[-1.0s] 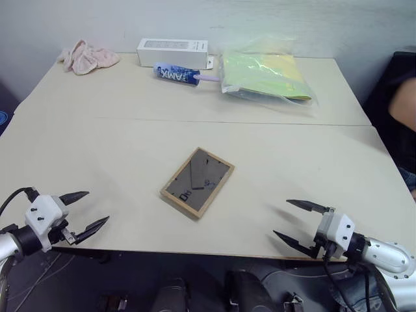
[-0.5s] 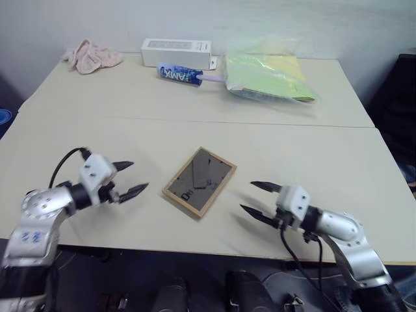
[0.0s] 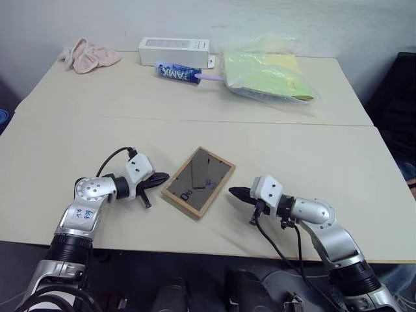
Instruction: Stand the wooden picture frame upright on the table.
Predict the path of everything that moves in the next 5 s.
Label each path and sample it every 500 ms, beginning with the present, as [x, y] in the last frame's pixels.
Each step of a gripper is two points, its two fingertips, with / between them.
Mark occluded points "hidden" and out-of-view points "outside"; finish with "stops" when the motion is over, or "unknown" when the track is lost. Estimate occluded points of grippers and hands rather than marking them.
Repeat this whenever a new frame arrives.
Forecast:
wooden picture frame: [199, 181] [203, 183] [208, 184] [209, 184] [207, 178] [207, 167] [208, 168] [203, 172] [205, 174] [207, 166] [239, 122]
left gripper: [169, 175]/[169, 177] [176, 183]/[176, 184] [182, 191]/[184, 190] [194, 199]/[196, 196] [200, 194]/[202, 190] [196, 188]/[198, 187] [196, 188]/[199, 188] [191, 189]/[193, 186] [193, 188]/[195, 185] [196, 189]/[200, 175] [139, 149]/[153, 162]
right gripper: [229, 189]/[229, 190] [231, 191]/[231, 192] [234, 192]/[234, 194] [232, 194]/[232, 196] [229, 195]/[229, 197] [225, 157]/[215, 182] [219, 167]/[211, 196] [238, 156]/[232, 190] [229, 152]/[226, 178] [225, 153]/[222, 166] [245, 142]/[239, 150]

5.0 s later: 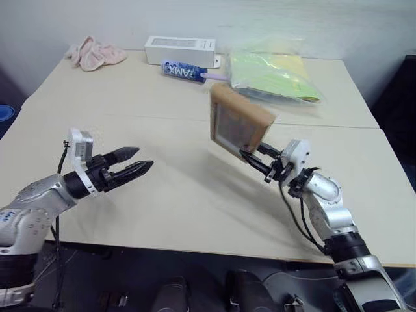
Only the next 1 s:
wooden picture frame: [239, 122] [244, 140] [245, 139]
left gripper: [139, 149]/[153, 162] [164, 159]/[175, 187] [159, 161]/[170, 189]
right gripper: [245, 142]/[239, 150] [245, 158]/[241, 164] [246, 161]/[238, 176]

